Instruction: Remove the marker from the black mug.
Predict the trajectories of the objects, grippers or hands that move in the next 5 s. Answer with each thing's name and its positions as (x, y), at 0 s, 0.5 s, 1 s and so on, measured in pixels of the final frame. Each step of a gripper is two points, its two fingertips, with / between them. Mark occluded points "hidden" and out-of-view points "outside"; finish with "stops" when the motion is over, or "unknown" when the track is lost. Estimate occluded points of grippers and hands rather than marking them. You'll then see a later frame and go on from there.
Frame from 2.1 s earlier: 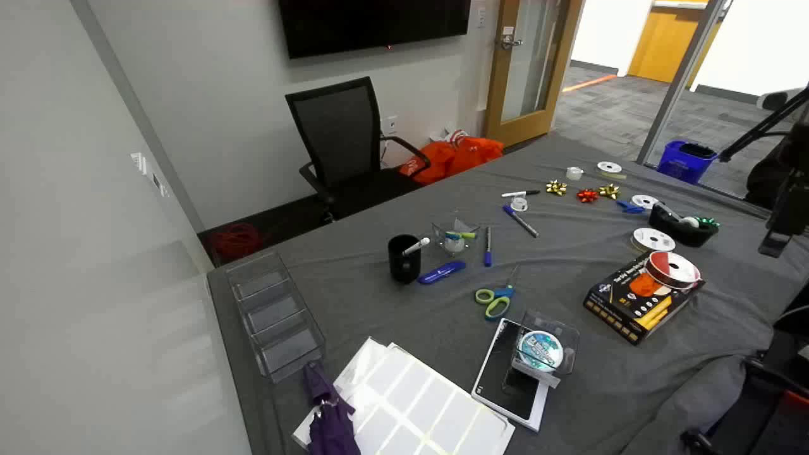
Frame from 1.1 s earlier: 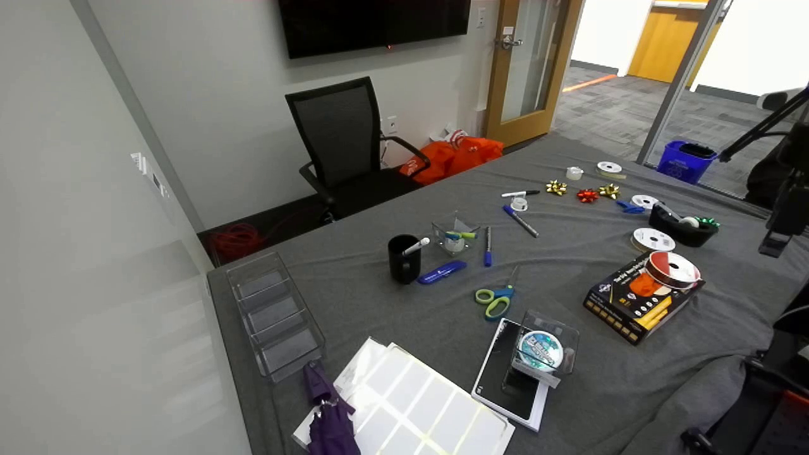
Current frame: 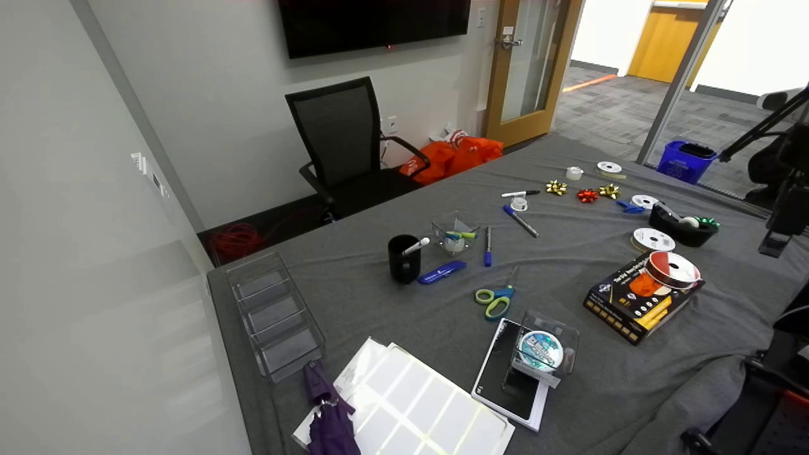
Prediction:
gripper: (773, 226)/(769, 250) (768, 225)/(764, 249) (667, 214)/(660, 234) (567, 174)/(548, 189) (555, 175)/(535, 189) (504, 209)/(476, 219) (483, 207)/(452, 214) (458, 226)/(422, 233) (448, 228)/(410, 232) (443, 223)/(406, 223) (440, 230)/(405, 228)

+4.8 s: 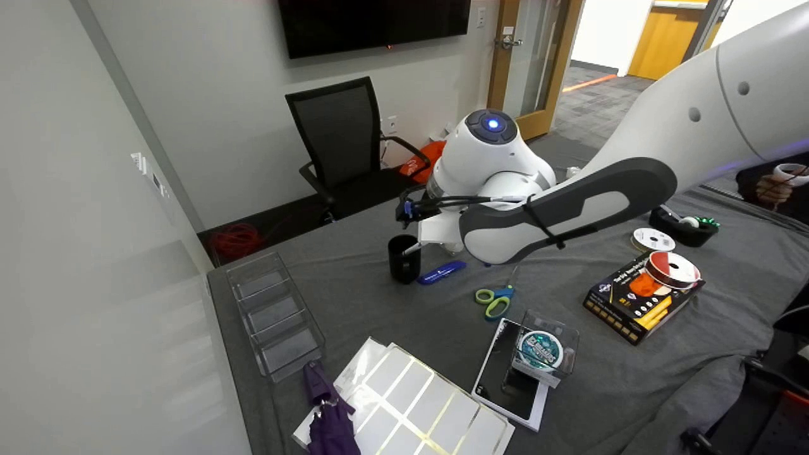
grey marker with purple cap: (412, 249) (412, 249) (412, 249) (412, 249) (412, 249) (412, 249) (413, 246) (412, 235) (445, 218) (494, 201) hidden
gripper: (442, 226)/(406, 225) (438, 236)/(403, 234) (427, 241)/(405, 239) (427, 242)/(404, 239) (434, 243)/(400, 240) (427, 247)/(406, 245) (418, 243)/(411, 243) (413, 233)/(406, 232) (434, 218)/(427, 218) (496, 196)/(489, 199) (533, 173)/(528, 179)

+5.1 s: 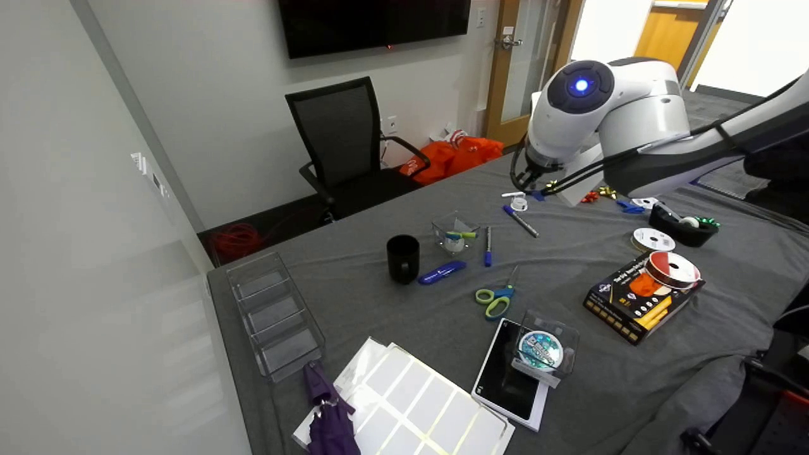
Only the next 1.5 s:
gripper: (536, 172)/(531, 178) (541, 177)/(537, 182) (542, 199)/(538, 204) (559, 196)/(552, 204)

